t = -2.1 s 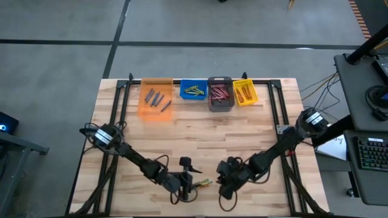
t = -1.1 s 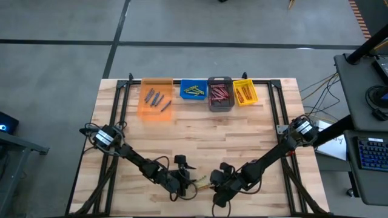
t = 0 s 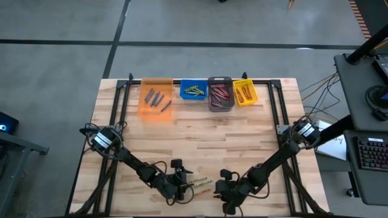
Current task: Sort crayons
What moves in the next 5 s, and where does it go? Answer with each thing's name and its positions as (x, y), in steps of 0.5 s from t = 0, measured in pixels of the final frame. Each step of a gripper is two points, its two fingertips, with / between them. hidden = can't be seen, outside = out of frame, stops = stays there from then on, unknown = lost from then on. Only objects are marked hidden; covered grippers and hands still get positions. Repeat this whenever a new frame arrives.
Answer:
green crayon: (198, 180) (198, 180) (196, 175) (193, 168) (186, 166) (177, 170) (176, 173) (176, 172) (176, 169) (178, 161) (183, 140)
robot's left gripper: (193, 173)/(194, 183) (193, 172)/(194, 182) (194, 176)/(194, 178) (193, 170)/(193, 170) (183, 165)/(183, 165) (173, 173)/(173, 173) (174, 174)/(174, 174) (175, 174)/(175, 174) (176, 169)/(176, 169) (177, 163)/(177, 167) (177, 136)/(180, 145)
robot's right gripper: (214, 197)/(214, 195) (214, 197)/(214, 195) (213, 197)/(213, 195) (212, 196)/(212, 194) (206, 177)/(206, 175) (189, 177)/(189, 174) (184, 179)/(184, 173) (181, 175)/(182, 169) (179, 171)/(179, 165) (178, 166)/(178, 165) (188, 125)/(188, 124)

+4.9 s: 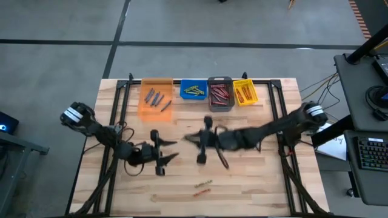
green crayon: (183, 140) hidden (194, 90) stops
green crayon: (203, 183) (203, 183) (203, 183) (203, 183) (203, 183) (203, 183) (203, 183) (203, 183) (203, 183) (201, 176) (197, 159)
robot's left gripper: (177, 144)/(179, 154) (178, 109)/(179, 116) (175, 101)/(178, 107) (177, 103)/(179, 108) (185, 127)/(186, 132) (191, 152)/(190, 158) (195, 172)/(194, 182) (202, 175)/(201, 185) (202, 176)/(201, 186) (200, 172)/(200, 173) (194, 161)/(194, 161)
robot's right gripper: (183, 139)/(184, 139) (196, 83)/(196, 83) (196, 82)/(196, 81) (198, 85)/(200, 81) (201, 104)/(202, 100) (208, 144)/(208, 139) (213, 168)/(214, 163) (212, 183)/(213, 178) (209, 184)/(211, 179) (209, 181)/(210, 176) (212, 179)/(213, 174)

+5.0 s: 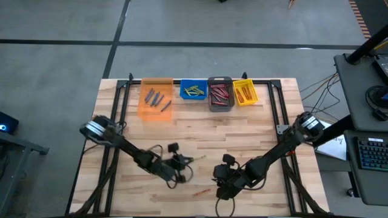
green crayon: (197, 159) (183, 143) (175, 131) (174, 126) (177, 121) (190, 100) (192, 92) (193, 89) stops
robot's left gripper: (194, 161)/(194, 161) (179, 146)/(179, 146) (173, 131)/(173, 131) (174, 126)/(174, 126) (174, 124)/(175, 126) (170, 113)/(175, 121) (170, 111)/(175, 118) (172, 114)/(176, 120) (182, 133)/(183, 140) (190, 159)/(190, 168) (186, 175)/(186, 185)
robot's right gripper: (212, 179)/(213, 174) (204, 157)/(206, 152) (179, 132)/(178, 126) (178, 128)/(177, 122) (177, 124)/(177, 123) (187, 93)/(187, 93) (196, 83)/(196, 83) (194, 84)/(197, 80) (198, 108)/(199, 103) (207, 161)/(207, 155) (201, 197)/(201, 191)

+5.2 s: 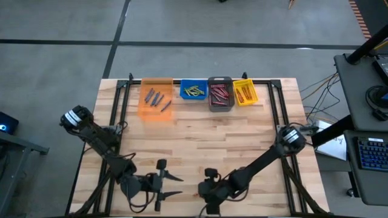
orange crayon: (201, 193) (201, 193) (201, 191) hidden (223, 94) (242, 93) stops
robot's left gripper: (184, 181)/(183, 191) (182, 183)/(182, 193) (182, 173)/(183, 182) (182, 145)/(184, 153) (174, 127)/(176, 133) (171, 132)/(172, 138) (171, 132)/(173, 137) (171, 131)/(172, 136) (167, 128)/(169, 133) (164, 126)/(165, 130) (163, 133)/(163, 135)
robot's right gripper: (201, 197)/(201, 191) (205, 196)/(204, 191) (204, 191)/(204, 191) (211, 149)/(211, 148) (227, 90)/(227, 90) (245, 89)/(245, 89) (246, 89)/(246, 89) (245, 90)/(246, 90) (238, 88)/(240, 87) (231, 90)/(232, 88) (226, 107)/(227, 105)

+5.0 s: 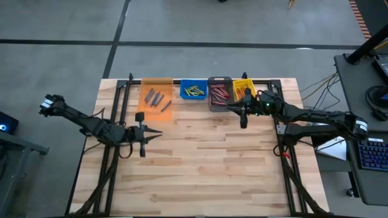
robot's left gripper: (163, 133)/(163, 135) (153, 120)/(153, 120) (150, 120)/(150, 120) (152, 119)/(152, 119) (153, 116)/(153, 116) (155, 117)/(155, 117) (156, 118)/(156, 118) (157, 119)/(157, 119) (158, 120)/(158, 120) (155, 120)/(155, 120) (151, 118)/(151, 118)
robot's right gripper: (226, 107)/(227, 105) (234, 112)/(235, 110) (240, 114)/(240, 112) (242, 116)/(242, 115) (241, 117)/(242, 115) (241, 118)/(241, 116) (241, 118)/(241, 117) (246, 110)/(247, 109) (246, 114)/(247, 112) (246, 115)/(246, 114) (245, 119)/(245, 117)

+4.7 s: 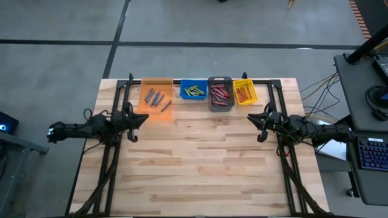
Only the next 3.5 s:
robot's left gripper: (150, 116)/(150, 116) (152, 118)/(152, 118) (154, 119)/(154, 119) (155, 121)/(155, 121) (157, 122)/(157, 122) stops

